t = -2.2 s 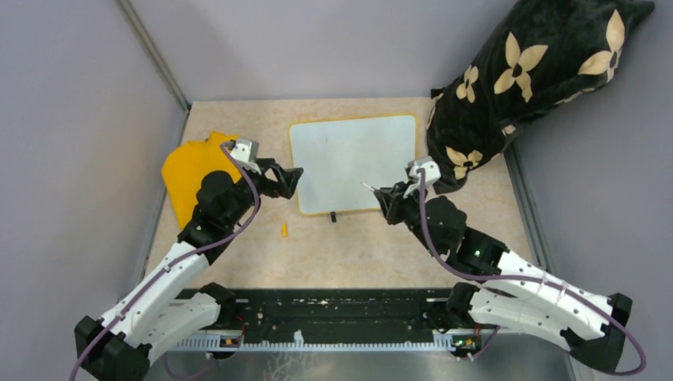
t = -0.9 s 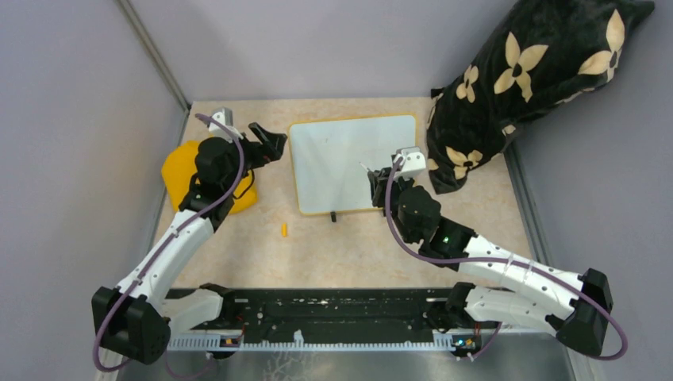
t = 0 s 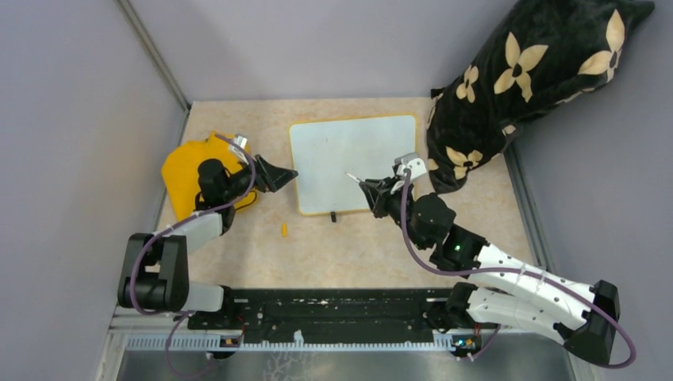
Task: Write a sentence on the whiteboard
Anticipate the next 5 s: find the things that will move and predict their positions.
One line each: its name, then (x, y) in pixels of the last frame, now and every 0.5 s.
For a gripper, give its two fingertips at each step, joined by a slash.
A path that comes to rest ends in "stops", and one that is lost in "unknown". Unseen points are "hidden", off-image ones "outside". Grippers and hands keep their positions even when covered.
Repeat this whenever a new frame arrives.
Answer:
white marker pen: (361, 182) (359, 185) (353, 190) (347, 193) (346, 193) (346, 192) (345, 192) (344, 193) (344, 183) (339, 173) (331, 164)
robot's left gripper: (284, 170)/(296, 171) (292, 180)/(301, 183) (300, 187)/(304, 190) (302, 190)/(304, 192) stops
robot's right gripper: (362, 181)/(365, 179) (360, 184)/(363, 182) (354, 188)/(357, 186) (347, 191)/(350, 189) (346, 191)/(349, 189) (346, 191)/(349, 189) (346, 190)/(349, 188) (345, 190)/(348, 189) (343, 186)/(346, 184) (335, 164)/(338, 163) (328, 154)/(332, 153)

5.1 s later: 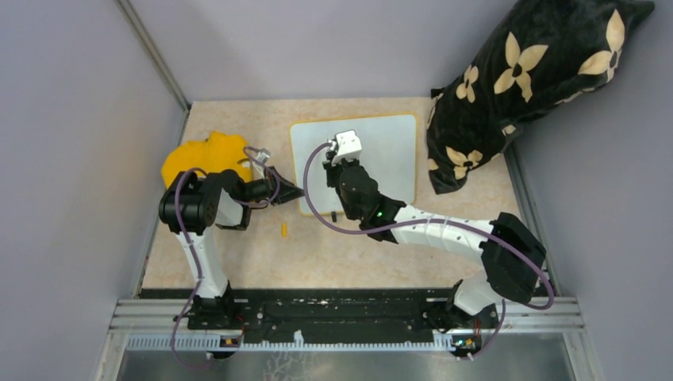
white marker pen: (330, 163) (325, 161) (322, 160) (320, 159) (321, 161) (322, 163) (325, 167) (328, 173) (330, 172) (333, 171) (343, 169)
robot's left gripper: (306, 191)/(306, 191) (306, 191)/(306, 191) (307, 191)/(307, 192) (307, 191)/(307, 192) (307, 191)/(307, 192) (307, 191)/(307, 192) (307, 191)/(307, 192) (307, 191)/(307, 192) (308, 191)/(308, 192) (308, 191)/(308, 192) (302, 178)/(307, 190)
robot's right gripper: (328, 154)/(331, 153) (325, 153)/(329, 152) (324, 154)/(327, 153) (321, 152)/(324, 151) (317, 156)/(320, 155) (322, 160)/(326, 159) (329, 164)/(332, 163) (331, 172)/(334, 171) (326, 177)/(329, 176) (326, 174)/(329, 173) (348, 168)/(351, 166)

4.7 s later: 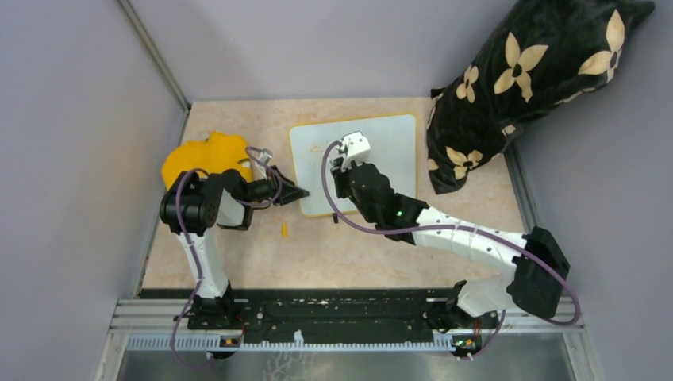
white marker pen: (335, 169) (348, 169) (354, 170) (343, 176) (332, 179) (329, 181) (327, 183) (327, 181) (327, 179) (327, 168) (323, 159)
robot's left gripper: (308, 190)/(309, 192) (293, 168)/(303, 181) (243, 144)/(266, 144) (297, 153)/(296, 168) (318, 159)/(313, 178) (321, 162)/(316, 174) (322, 167)/(319, 175) (323, 172)/(321, 176) (322, 173)/(322, 173) (312, 157)/(312, 157) (312, 153)/(312, 153)
robot's right gripper: (333, 168)/(336, 167) (353, 169)/(357, 168) (356, 176)/(360, 174) (343, 179)/(345, 177) (335, 181)/(337, 179) (331, 185)/(333, 182) (329, 185)/(331, 183) (329, 183)/(331, 181) (330, 183)/(332, 181) (328, 175)/(340, 162) (321, 162)/(326, 155)

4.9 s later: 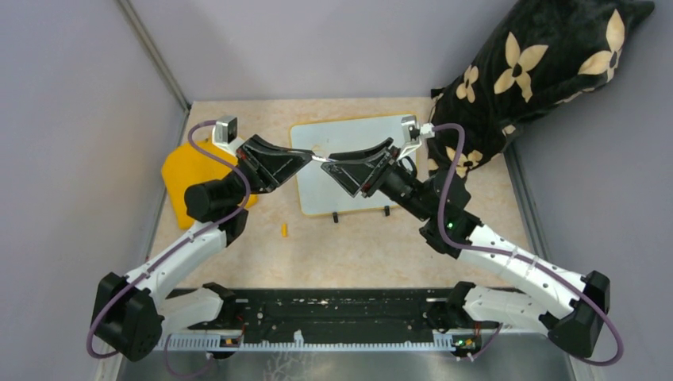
white marker pen: (323, 159) (325, 159) (325, 160) (329, 161) (346, 166) (363, 171) (368, 173) (369, 173) (371, 173) (371, 175) (367, 177)
robot's left gripper: (311, 153)/(311, 153) (314, 153)/(314, 153) (316, 154)/(316, 154) (315, 154)/(315, 154) (320, 152)/(314, 163) (286, 148)/(305, 160) (277, 159)/(303, 169) (285, 168)/(300, 173) (277, 159)/(293, 164) (286, 173)/(294, 176) (301, 181)/(308, 186)
robot's right gripper: (323, 162)/(330, 154) (322, 159)/(327, 153) (323, 159)/(326, 155) (323, 157)/(325, 156) (327, 159)/(328, 158) (367, 161)/(369, 160) (370, 169)/(372, 167) (371, 171)/(374, 170) (375, 171)/(377, 170) (373, 172)/(376, 171) (370, 174)/(372, 173)

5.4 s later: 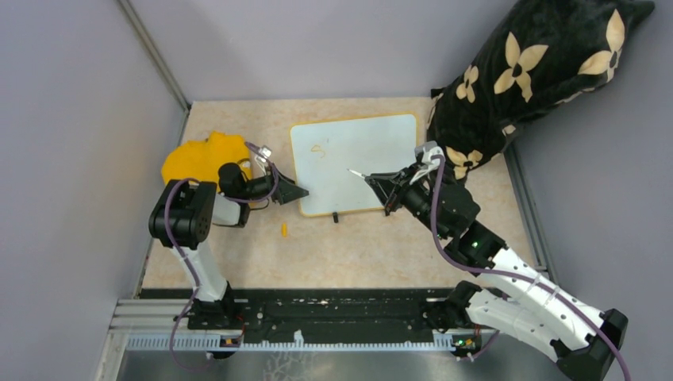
white marker pen: (365, 177) (362, 179) (362, 179) (360, 180) (360, 179) (359, 176) (343, 175) (335, 166) (336, 160) stops
robot's right gripper: (368, 175)/(370, 174) (365, 177)/(367, 176) (365, 177)/(367, 176) (364, 177)/(366, 176) (360, 178)/(362, 177) (360, 174)/(362, 173) (333, 174)/(335, 172) (335, 160)/(337, 159) stops

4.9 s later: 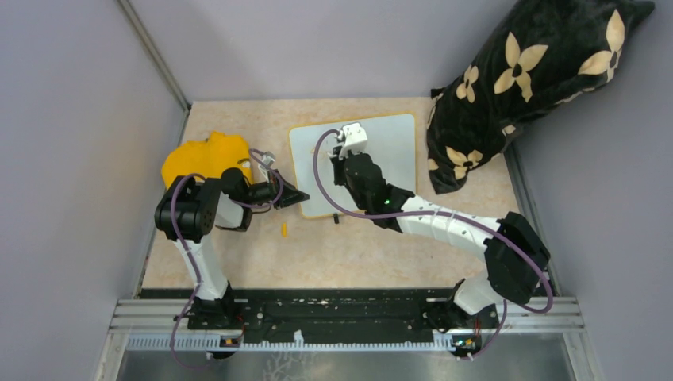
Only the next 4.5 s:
white marker pen: (336, 158) (337, 162) (338, 160) (340, 157) (343, 157) (345, 162) (345, 163) (346, 156) (349, 154) (351, 155)
robot's right gripper: (334, 157)/(336, 156) (335, 163)/(338, 162) (335, 159)/(338, 158) (337, 155)/(339, 154) (340, 156)/(342, 155) (342, 161)/(345, 160) (343, 162)/(345, 162) (343, 155)/(346, 154) (344, 153)/(347, 152) (350, 155)/(352, 155)

